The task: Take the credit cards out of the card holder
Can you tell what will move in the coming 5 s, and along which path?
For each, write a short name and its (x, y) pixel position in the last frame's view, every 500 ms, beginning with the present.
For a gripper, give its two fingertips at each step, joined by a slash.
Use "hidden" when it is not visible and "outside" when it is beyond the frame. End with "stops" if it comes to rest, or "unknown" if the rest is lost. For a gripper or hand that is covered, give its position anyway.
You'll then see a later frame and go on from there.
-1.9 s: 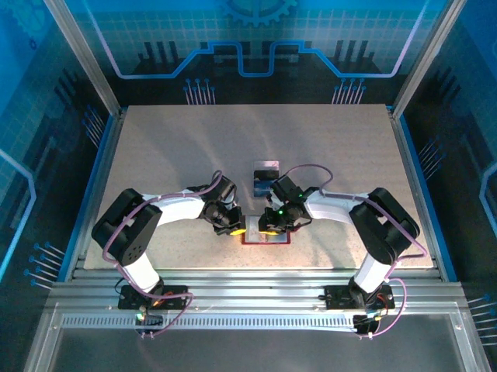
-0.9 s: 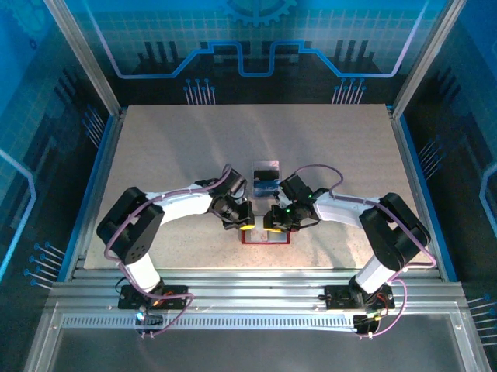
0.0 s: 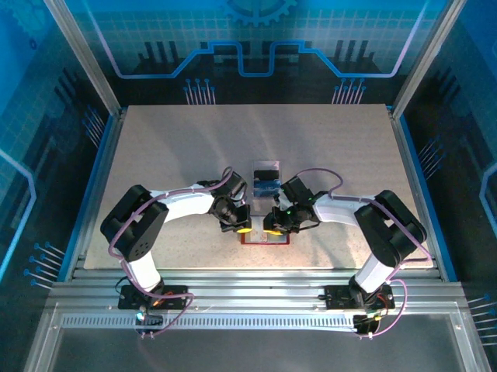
pale pink credit card: (257, 229) (257, 229) (257, 229) (260, 229) (266, 229) (274, 229) (274, 228) (276, 227) (278, 214) (276, 195) (272, 179)
robot's left gripper: (249, 230)/(249, 230) (248, 230)/(248, 230) (248, 230)/(248, 230) (248, 230)/(248, 230) (248, 230)/(248, 230) (248, 230)/(248, 230) (249, 230)/(249, 230) (251, 230)/(251, 230) (246, 219)/(247, 219) (229, 219)/(231, 218) (223, 218)/(225, 217)
robot's right gripper: (265, 230)/(269, 231) (263, 229)/(267, 231) (263, 228)/(266, 230) (265, 229)/(265, 230) (271, 229)/(271, 229) (280, 229)/(280, 229) (273, 227)/(275, 227) (273, 226)/(274, 227) (277, 214)/(277, 214) (283, 198)/(283, 198) (275, 178)/(275, 178)

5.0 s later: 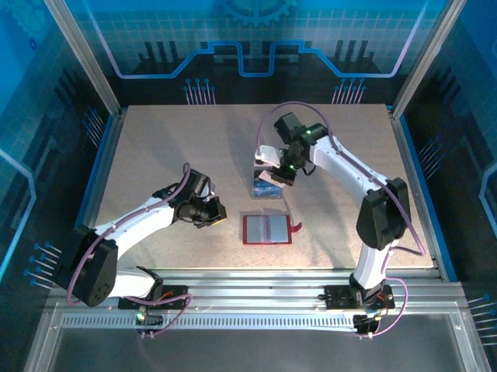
pale pink credit card: (272, 179) (269, 169) (267, 162) (267, 165) stops
robot's left gripper: (223, 218)/(225, 217) (219, 217)/(221, 216) (217, 214)/(220, 213) (219, 215)/(221, 214) (218, 215)/(221, 214) (210, 211)/(229, 202) (191, 190)/(217, 186) (166, 175)/(194, 175) (165, 171)/(192, 173) (161, 174)/(187, 174) (162, 173)/(188, 173)
robot's right gripper: (275, 179)/(275, 179) (272, 166)/(272, 166) (269, 160)/(269, 160) (269, 165)/(269, 164) (268, 162)/(269, 157) (277, 179)/(284, 155) (298, 190)/(316, 169) (322, 189)/(348, 182) (321, 175)/(347, 171) stops

